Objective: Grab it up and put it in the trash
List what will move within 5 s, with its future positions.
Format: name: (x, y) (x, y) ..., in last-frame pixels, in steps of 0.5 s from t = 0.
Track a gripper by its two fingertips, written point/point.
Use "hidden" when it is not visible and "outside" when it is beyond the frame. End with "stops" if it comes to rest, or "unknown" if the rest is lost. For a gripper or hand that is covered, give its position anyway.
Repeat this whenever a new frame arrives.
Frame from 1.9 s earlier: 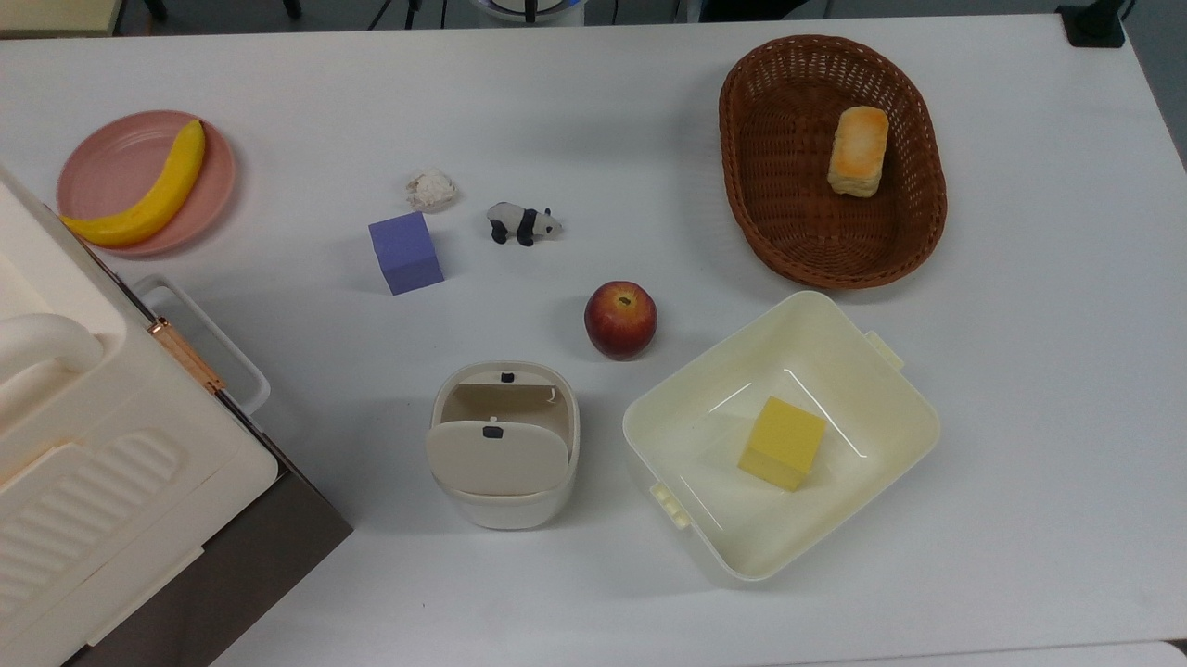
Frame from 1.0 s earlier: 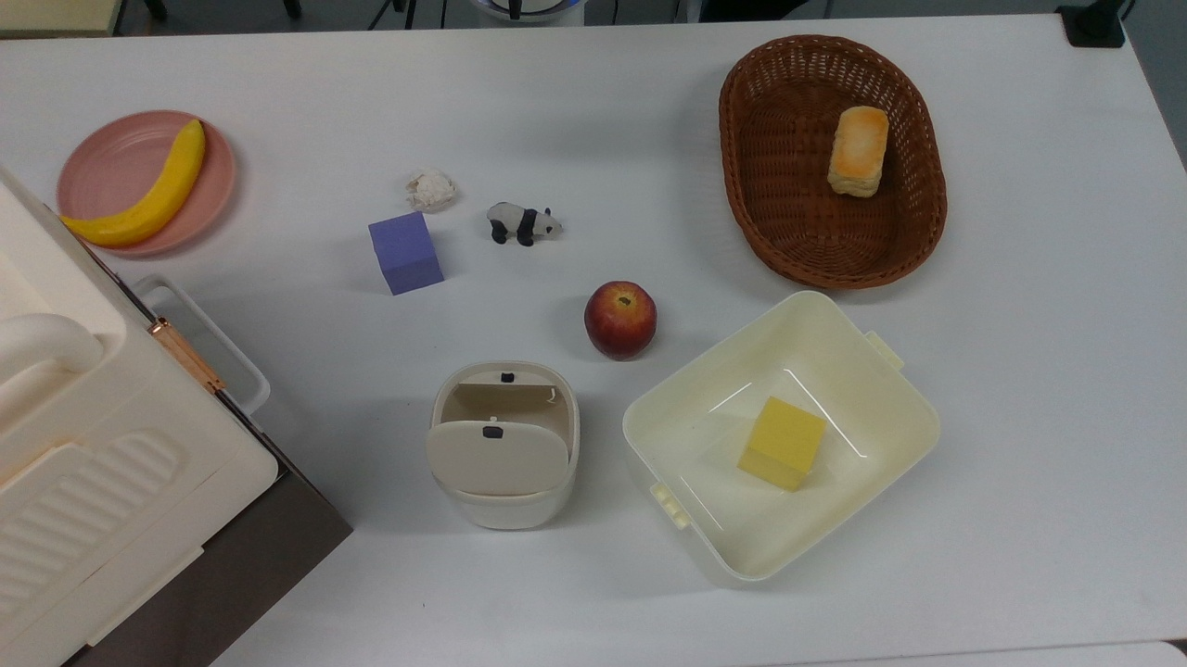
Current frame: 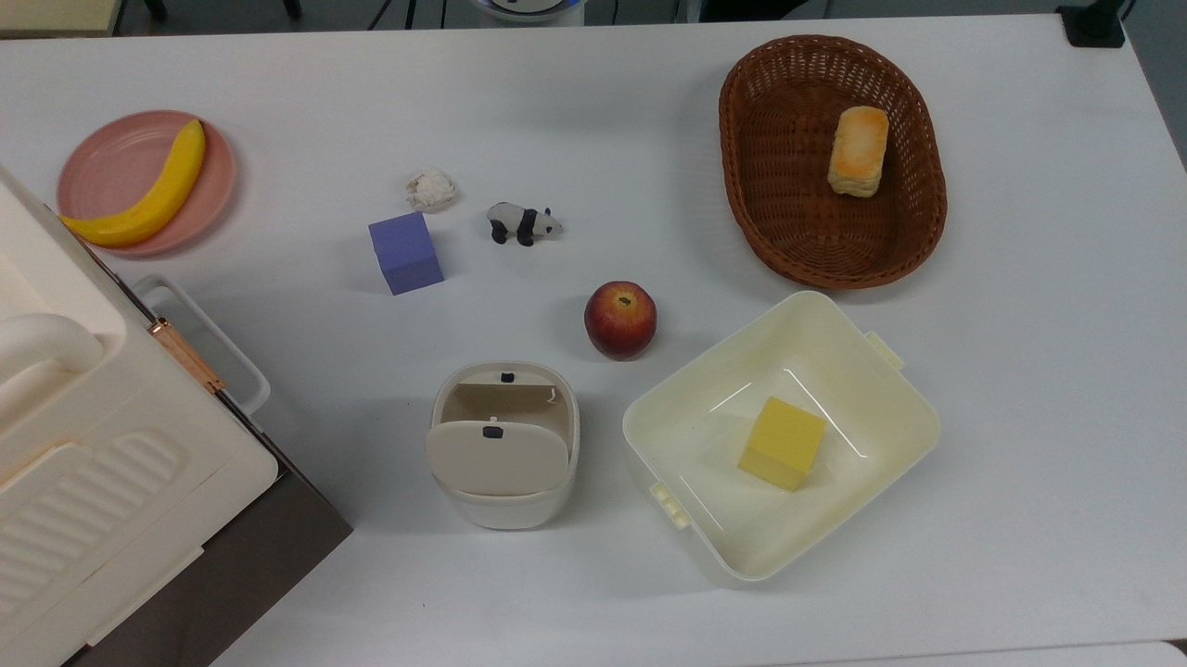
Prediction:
crumpled white paper ball: (430, 191) (430, 191) (430, 191) (430, 191) (430, 191) (430, 191) (430, 191) (430, 191) (430, 191) (419, 193) (407, 201)
gripper: outside (343, 15)/(433, 32) (364, 63)/(449, 81) (369, 114)/(451, 131) (371, 136)/(451, 151) (377, 152)/(455, 167) (384, 162)/(459, 176) (381, 169)/(454, 183) (385, 180)/(457, 192) (403, 193)/(438, 199) (408, 198)/(427, 201)

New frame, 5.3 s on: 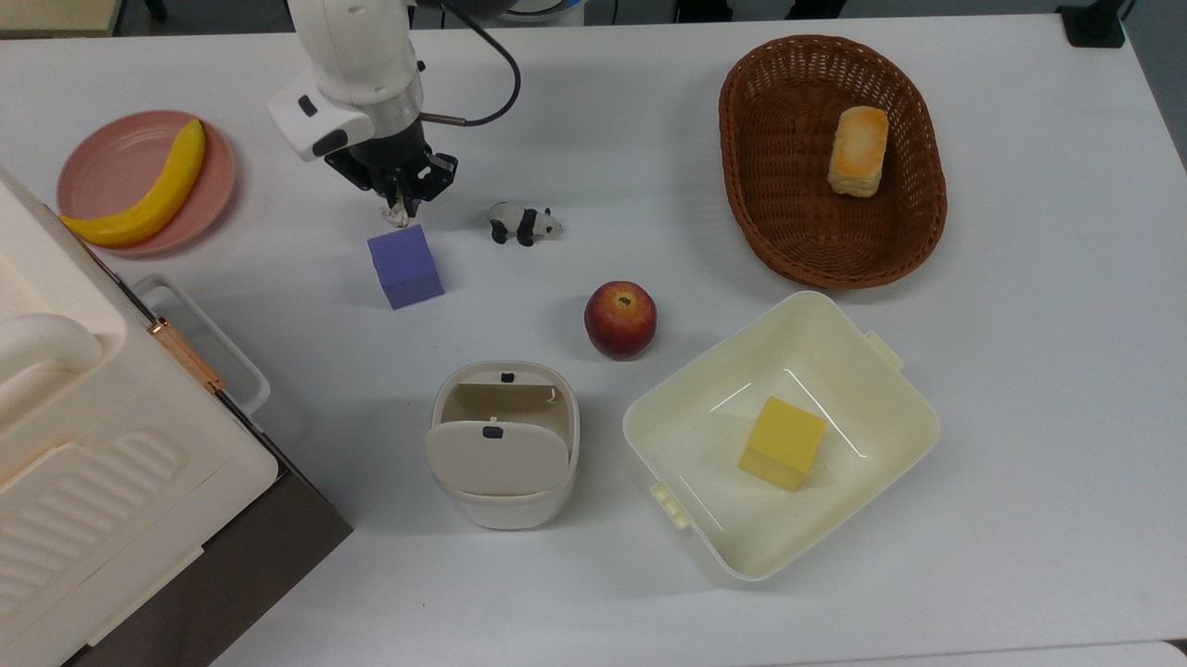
crumpled white paper ball: (397, 209) (406, 201) (432, 246) (460, 307) (461, 365) (459, 396) (471, 406) hidden hidden hidden hidden
gripper: (399, 208)/(412, 210) (408, 199)/(423, 201) (427, 221)/(443, 222) (466, 302)/(483, 302) (461, 365)/(478, 365) (457, 400)/(474, 400) (471, 408)/(490, 407) (428, 398)/(526, 396) (423, 343)/(527, 342) (428, 132)/(534, 140) (440, 74)/(545, 83)

